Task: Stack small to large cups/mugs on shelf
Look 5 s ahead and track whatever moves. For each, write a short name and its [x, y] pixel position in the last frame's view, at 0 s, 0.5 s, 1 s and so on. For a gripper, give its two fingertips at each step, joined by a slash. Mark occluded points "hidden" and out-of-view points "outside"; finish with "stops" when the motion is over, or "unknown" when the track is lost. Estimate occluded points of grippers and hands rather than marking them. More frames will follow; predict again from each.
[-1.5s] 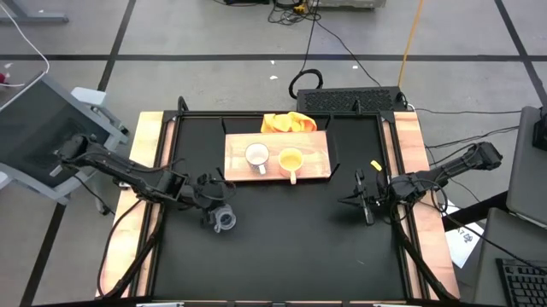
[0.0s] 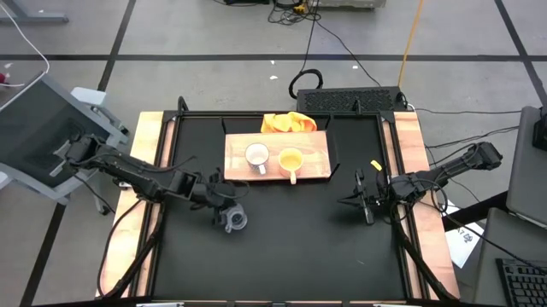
clear plastic cup with handle: [235, 218] [241, 219] [246, 220] stops
left gripper: [228, 224]/[241, 213] [234, 225]/[247, 214] [239, 225]/[252, 215] [246, 226]/[259, 215] [243, 227]/[258, 213] [232, 211]/[247, 199] [221, 194]/[236, 185] [221, 190]/[232, 183] [220, 187]/[228, 181] stops
right gripper: [337, 201]/[341, 199] [337, 201]/[341, 199] [337, 201]/[341, 199] [337, 201]/[341, 199] [337, 201]/[341, 199] [337, 201]/[341, 199] [335, 201]/[339, 199] [324, 201]/[328, 198] [313, 201]/[317, 197] [300, 201]/[303, 197] [286, 204]/[286, 197]

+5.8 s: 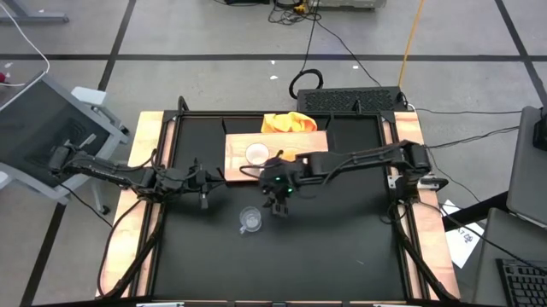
clear plastic cup with handle: [250, 220] [249, 221] [249, 221] [249, 222] [249, 222] [253, 225] [260, 225] [266, 223] [283, 224] [296, 221] [308, 208]
right gripper: [264, 207]/[258, 197] [261, 214]/[254, 202] [258, 220]/[250, 208] [255, 227]/[245, 213] [254, 228]/[244, 215] [257, 228]/[247, 217] [264, 228]/[253, 218] [271, 226]/[260, 216] [288, 228]/[278, 217] [301, 225]/[291, 214] [313, 212]/[302, 201]

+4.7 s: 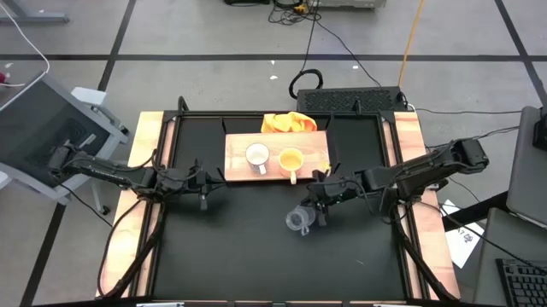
clear plastic cup with handle: [300, 218] [313, 201] [317, 185] [317, 173] [315, 167] stops
right gripper: [305, 223]/[296, 211] [318, 205]/[307, 194] [323, 189]/[311, 179] [323, 177]/[310, 167] [322, 170]/[308, 161] [319, 167]/[306, 158] [318, 166]/[305, 158] [320, 167]/[305, 157] [322, 167]/[306, 155] [323, 165]/[308, 152] [325, 164]/[310, 148]

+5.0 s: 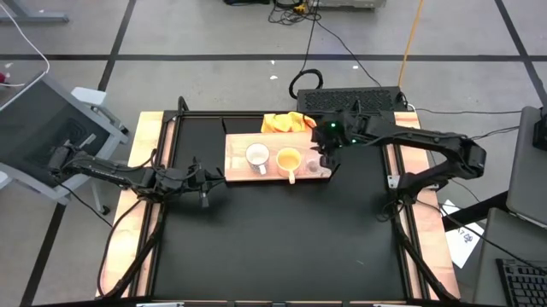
right gripper: [325, 164]/[310, 148] [329, 168]/[323, 157] [333, 172]/[335, 165] [335, 177]/[341, 173] [337, 182]/[342, 179] [339, 188]/[344, 185] stops

